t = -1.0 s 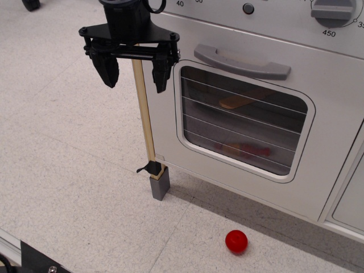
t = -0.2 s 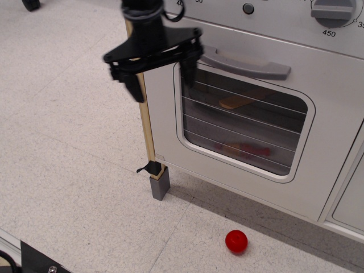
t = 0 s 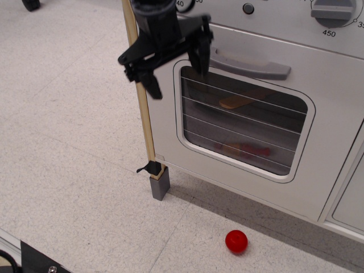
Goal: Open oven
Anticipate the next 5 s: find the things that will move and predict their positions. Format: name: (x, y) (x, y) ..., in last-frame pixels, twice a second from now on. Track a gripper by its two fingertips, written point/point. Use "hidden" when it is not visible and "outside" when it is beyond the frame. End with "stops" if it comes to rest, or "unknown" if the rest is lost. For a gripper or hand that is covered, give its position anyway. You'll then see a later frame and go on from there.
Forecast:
white oven door with window and gray handle: (246, 114) (246, 114) (246, 114) (246, 117) (243, 127) (231, 142) (227, 144) (226, 146) (226, 146) (221, 149) (197, 162)
black two-finger gripper: (159, 99)/(204, 76) (194, 87)/(223, 56) (210, 89)/(235, 56) (208, 98)/(234, 64) (195, 107)/(225, 72) (169, 111)/(205, 78) (150, 92)/(189, 61) (175, 72)/(213, 41) (248, 106)/(295, 81) (220, 137)/(268, 102) (169, 137)/(224, 115)

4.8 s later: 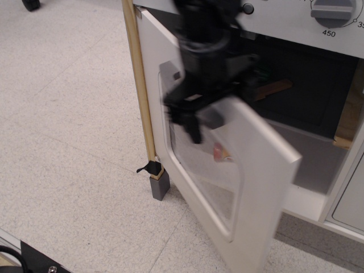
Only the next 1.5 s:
white oven door with window and gray handle: (211, 156) (173, 168) (119, 172) (104, 169)
black two-finger gripper: (197, 143)/(249, 111) (128, 127)/(187, 118) (68, 111)/(122, 110) (50, 95)/(105, 94)

